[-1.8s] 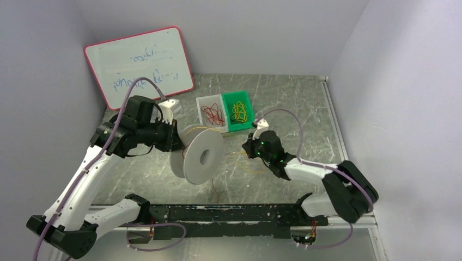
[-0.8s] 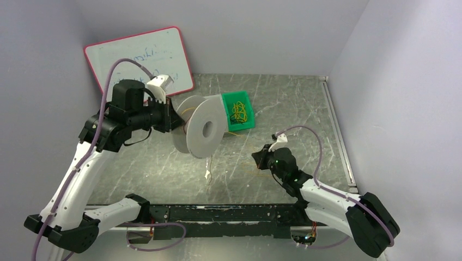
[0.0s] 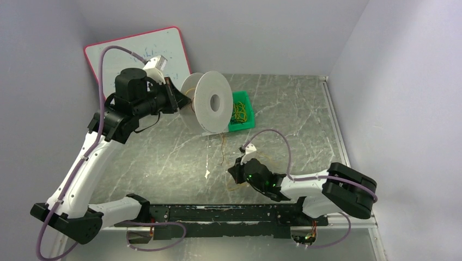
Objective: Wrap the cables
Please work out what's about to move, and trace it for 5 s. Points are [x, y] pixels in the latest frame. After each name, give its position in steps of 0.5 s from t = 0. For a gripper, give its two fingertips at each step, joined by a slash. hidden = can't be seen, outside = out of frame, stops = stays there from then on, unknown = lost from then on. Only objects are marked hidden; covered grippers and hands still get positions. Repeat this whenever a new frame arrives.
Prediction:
white cable spool: [206, 102] [204, 92] [192, 100] [183, 115] [183, 126] [187, 134] [192, 138] [198, 138] [201, 137] [199, 129] [197, 119]
thin yellow cable: [228, 157] [223, 152] [217, 154] [215, 155] [217, 151] [219, 146] [222, 143] [226, 143] [229, 141] [227, 144] [219, 151]
thin red cable: [203, 109] [201, 99] [191, 105] [181, 117] [181, 131] [184, 138] [188, 142] [192, 141] [193, 139] [191, 132] [188, 124]
robot's left gripper: [190, 100]/[191, 100] [190, 91]/[190, 91] [180, 98]/[181, 98] [172, 112]/[172, 112] [172, 120]/[173, 120] [174, 128]/[174, 128] [182, 133]/[182, 133] [186, 129]/[187, 130] [188, 125]/[189, 126] [185, 118]/[185, 119] [180, 102]/[180, 102]
robot's right gripper: [229, 169]/[229, 169] [218, 173]/[218, 173] [219, 170]/[219, 170] [214, 154]/[214, 154] [213, 135]/[213, 135] [218, 110]/[218, 110] [231, 105]/[231, 105] [233, 122]/[233, 122] [239, 126]/[241, 126] [241, 129]/[241, 129] [240, 144]/[242, 143]

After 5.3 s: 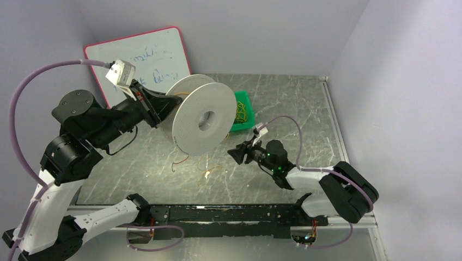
white cable spool: [199, 115] [199, 115] [199, 115] [198, 108] [192, 95] [187, 87] [190, 89] [191, 101] [192, 121] [196, 137] [200, 149]
thin yellow cable: [212, 154] [211, 153] [209, 151] [211, 149] [209, 145] [202, 143] [196, 147] [193, 153] [198, 150] [208, 137] [211, 130]
thin red cable: [189, 120] [189, 120] [189, 121] [189, 114] [187, 100] [187, 94] [190, 97] [190, 109] [191, 127] [195, 141] [200, 150]
robot's left gripper: [181, 98]/[181, 98] [181, 97]/[181, 98] [181, 97]/[181, 98] [180, 95]/[181, 95] [178, 84]/[179, 84] [175, 76]/[176, 76] [178, 74]/[178, 74] [178, 86]/[179, 86] [180, 101]/[181, 101] [183, 117]/[184, 117] [190, 131]/[191, 131]
robot's right gripper: [229, 150]/[236, 146] [208, 162]/[212, 153] [198, 161]/[201, 153] [202, 167]/[202, 167] [211, 189]/[211, 189] [198, 197]/[198, 197] [191, 206]/[191, 206] [185, 194]/[185, 194] [189, 160]/[189, 160] [204, 122]/[204, 122] [205, 100]/[205, 100]

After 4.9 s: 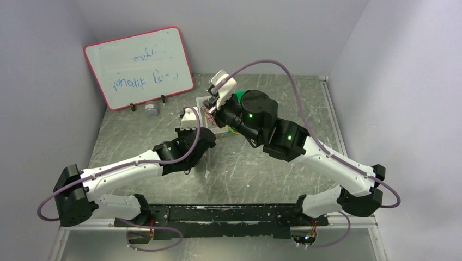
white cable spool: [200, 148] [204, 159] [208, 171] [211, 172] [200, 170] [204, 174] [214, 176] [222, 168] [225, 162] [224, 155] [218, 142]
thin yellow cable: [209, 130] [221, 125] [226, 138] [232, 156] [228, 161] [226, 168] [233, 174] [238, 171] [238, 167] [236, 162] [228, 156]
thin red cable: [200, 149] [204, 159] [206, 170] [209, 170] [197, 169] [201, 173] [211, 175] [219, 167] [222, 161] [222, 154] [216, 141]
robot's left gripper: [190, 130]/[191, 130] [197, 148]/[198, 148] [202, 161]/[202, 162] [203, 162]/[203, 163] [190, 158]/[190, 158] [196, 163]/[197, 164] [207, 163]/[208, 164] [214, 157]/[215, 157] [213, 153]/[214, 153] [223, 133]/[224, 134] [212, 119]/[212, 119]
robot's right gripper: [205, 101]/[205, 101] [213, 88]/[213, 88] [228, 109]/[228, 109] [226, 136]/[226, 136] [224, 144]/[224, 144] [220, 153]/[220, 153] [222, 155]/[222, 155] [226, 160]/[226, 160] [227, 162]/[227, 162] [231, 164]/[231, 164] [222, 168]/[222, 168]

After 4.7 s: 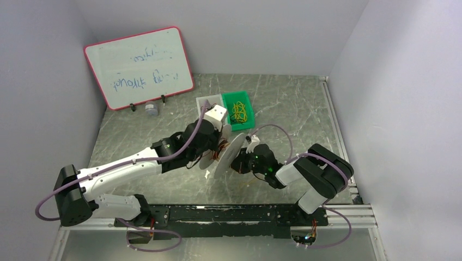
white cable spool: [222, 151] [214, 134] [203, 131] [199, 123] [199, 128] [198, 132] [200, 136] [205, 138] [207, 138] [206, 141] [202, 149]
thin yellow cable: [233, 159] [222, 154] [212, 152] [208, 152] [209, 154] [211, 156] [210, 149] [218, 143] [223, 136] [221, 130] [216, 132]
thin red cable: [220, 149] [212, 134] [201, 131] [196, 123] [196, 128] [197, 132] [199, 136] [203, 138] [205, 137] [204, 139] [200, 150]
robot's left gripper: [220, 131]/[221, 131] [207, 117]/[207, 117] [193, 114]/[194, 114] [186, 108]/[187, 108] [189, 112]/[189, 112] [187, 115]/[187, 115] [187, 118]/[187, 118] [194, 120]/[195, 120] [197, 122]/[198, 122] [198, 121]/[199, 121] [195, 132]/[196, 132]
robot's right gripper: [229, 165]/[229, 165] [221, 167]/[221, 167] [215, 169]/[215, 169] [215, 177]/[215, 177] [197, 174]/[197, 174] [203, 158]/[203, 158] [209, 150]/[209, 150] [215, 148]/[215, 148] [214, 139]/[214, 139] [214, 121]/[214, 121] [223, 97]/[223, 96]

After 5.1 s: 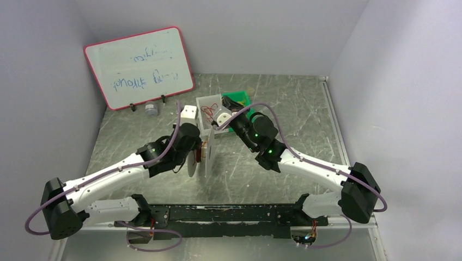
white cable spool: [201, 151] [200, 157] [195, 159] [195, 157] [205, 145] [206, 141] [207, 132] [205, 122] [205, 118] [205, 132] [207, 144]
thin yellow cable: [216, 133] [213, 139] [210, 143] [204, 149] [208, 147] [208, 145] [208, 136] [206, 127] [207, 126] [208, 137] [211, 144]
thin red cable: [199, 151] [197, 157] [192, 157] [191, 155] [201, 144] [203, 140] [204, 131] [202, 121] [203, 118] [204, 133] [206, 144]
robot's left gripper: [194, 133]/[195, 133] [195, 138]/[195, 138] [192, 139]/[193, 139] [191, 136]/[191, 136] [199, 123]/[200, 123] [200, 120]/[200, 120] [199, 110]/[199, 110] [195, 103]/[196, 103] [193, 102]/[193, 102] [191, 113]/[192, 113] [195, 123]/[195, 123]
robot's right gripper: [224, 96]/[224, 95] [235, 91]/[235, 91] [238, 117]/[238, 117] [233, 139]/[233, 139] [221, 169]/[221, 169] [218, 175]/[218, 175] [216, 177]/[217, 176] [218, 171]/[218, 171] [207, 176]/[207, 176] [206, 157]/[206, 157] [216, 140]/[216, 140]

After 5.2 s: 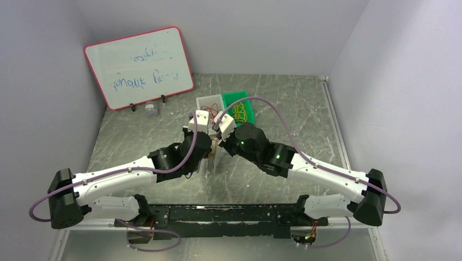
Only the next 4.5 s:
white cable spool: [209, 149] [212, 150] [211, 152] [211, 157] [212, 160] [208, 160] [204, 159] [202, 161] [198, 168] [198, 172]
thin yellow cable: [212, 147] [215, 148] [215, 152] [214, 157] [215, 161] [211, 160] [208, 159] [204, 162] [202, 170] [200, 175]
thin red cable: [207, 149] [210, 150] [210, 152] [210, 156] [211, 159] [207, 158] [203, 157] [198, 160] [195, 166] [196, 170]
robot's left gripper: [201, 130]/[202, 130] [207, 133]/[207, 133] [207, 135]/[207, 135] [209, 139]/[210, 139] [212, 139]/[212, 140] [211, 141]/[211, 141] [204, 140]/[204, 140] [199, 143]/[199, 143] [199, 153]/[199, 153] [202, 159]/[202, 159]
robot's right gripper: [220, 136]/[220, 136] [226, 132]/[226, 132] [225, 132]/[225, 132] [228, 142]/[228, 142] [229, 146]/[229, 146] [228, 140]/[228, 140] [221, 135]/[221, 135] [220, 139]/[220, 139] [219, 155]/[219, 155] [219, 165]/[219, 165]

